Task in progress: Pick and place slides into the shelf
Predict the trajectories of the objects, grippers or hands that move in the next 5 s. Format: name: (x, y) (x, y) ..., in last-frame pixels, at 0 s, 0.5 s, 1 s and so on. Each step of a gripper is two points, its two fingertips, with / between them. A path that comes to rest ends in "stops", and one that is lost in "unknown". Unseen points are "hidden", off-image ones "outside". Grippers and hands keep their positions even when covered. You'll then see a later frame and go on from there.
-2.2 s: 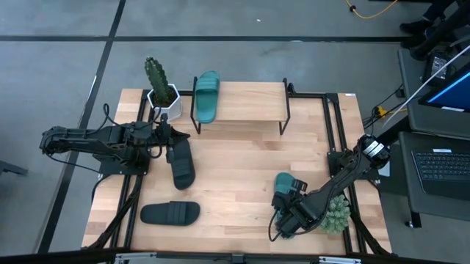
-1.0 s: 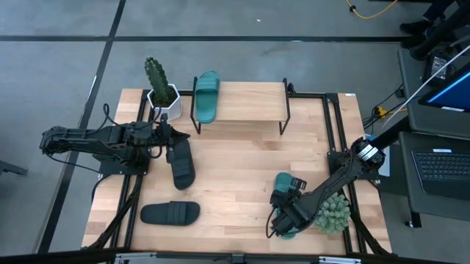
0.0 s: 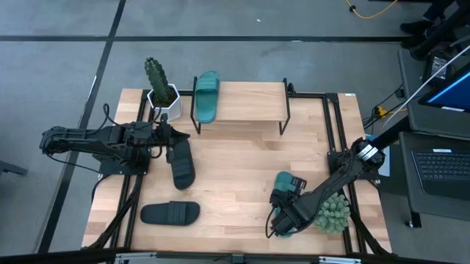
teal slide sandal: (285, 205) (282, 202) (276, 195) (268, 183) (261, 160) (257, 133) (252, 112) (246, 101) (242, 98) (238, 89) (237, 92)
robot's right gripper: (286, 197)/(286, 197) (284, 194)/(284, 194) (281, 189)/(281, 189) (272, 175)/(272, 175) (264, 154)/(264, 153) (262, 122)/(262, 122) (255, 102)/(255, 101) (246, 93)/(246, 92) (243, 88)/(243, 88) (240, 78)/(240, 78) (241, 80)/(241, 80)

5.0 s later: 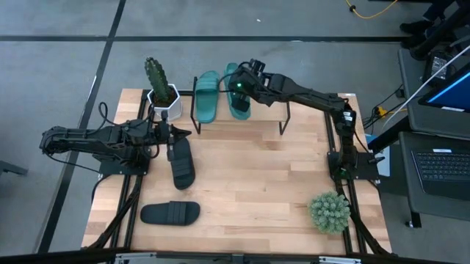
robot's left gripper: (192, 133)/(192, 133) (192, 133)/(192, 133) (192, 133)/(192, 133) (191, 134)/(191, 134) (191, 134)/(191, 134) (191, 134)/(191, 134) (191, 134)/(191, 134) (191, 134)/(191, 134) (191, 135)/(191, 135) (197, 140)/(197, 140) (214, 125)/(214, 125)
robot's right gripper: (241, 80)/(241, 80) (239, 84)/(239, 84) (237, 88)/(237, 87) (236, 89)/(237, 88) (234, 90)/(235, 89) (234, 92)/(236, 87) (232, 91)/(234, 85) (245, 103)/(246, 102) (245, 136)/(245, 136) (247, 152)/(247, 152) (253, 157)/(253, 157)

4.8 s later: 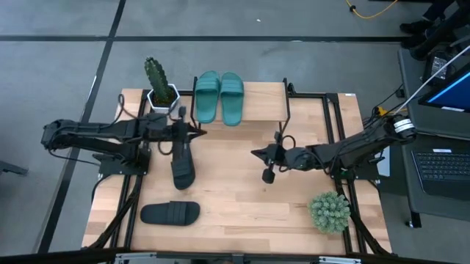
robot's left gripper: (207, 132)/(207, 132) (222, 114)/(222, 114) (226, 107)/(226, 107) (226, 107)/(226, 107) (224, 101)/(224, 107) (222, 94)/(223, 101) (226, 90)/(227, 96) (228, 89)/(228, 95) (226, 89)/(226, 92) (226, 90)/(226, 90) (223, 89)/(223, 89)

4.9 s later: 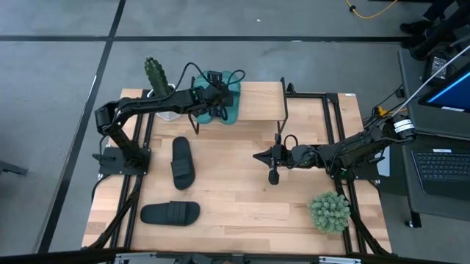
robot's left gripper: (222, 88)/(222, 89) (223, 89)/(223, 91) (222, 89)/(222, 93) (222, 89)/(222, 93) (210, 105)/(211, 109) (205, 137)/(205, 140) (204, 161)/(203, 165) (197, 178)/(196, 182) (192, 187)/(191, 191) (187, 199)/(185, 203) (187, 199)/(185, 203)
robot's right gripper: (253, 157)/(253, 156) (253, 157)/(253, 156) (253, 157)/(253, 156) (253, 157)/(253, 156) (253, 157)/(253, 157) (257, 171)/(257, 171) (258, 178)/(258, 178) stops

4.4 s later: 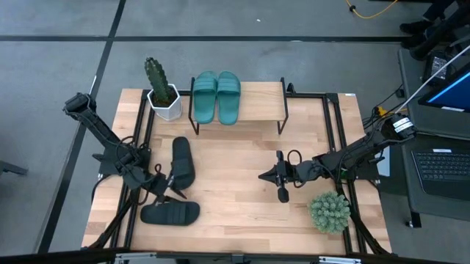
robot's left gripper: (187, 199)/(185, 203) (187, 199)/(185, 203) (186, 199)/(184, 203) (182, 204)/(180, 207) (173, 217)/(173, 219) (171, 219)/(171, 221) (171, 219)/(171, 221) (167, 221)/(168, 224) (168, 216)/(169, 222) (171, 209)/(171, 216) (172, 208)/(172, 215)

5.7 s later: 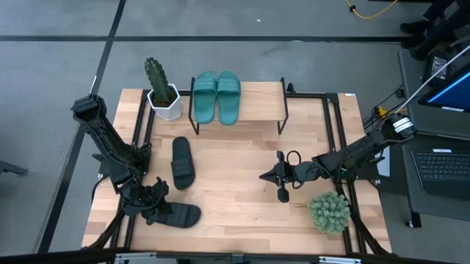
black slide sandal: (171, 214) (178, 210) (191, 206) (202, 193) (206, 182) (209, 173) (211, 163) stops
robot's left gripper: (172, 211)/(172, 212) (177, 212)/(177, 213) (189, 211)/(189, 211) (203, 194)/(203, 194) (208, 184)/(208, 184) (210, 175)/(210, 175) (212, 163)/(212, 163) stops
robot's right gripper: (260, 178)/(260, 178) (260, 178)/(260, 178) (259, 178)/(259, 178) (251, 180)/(251, 180) (240, 173)/(240, 172) (236, 172)/(235, 168) (233, 171)/(231, 167) (227, 169)/(225, 166) stops

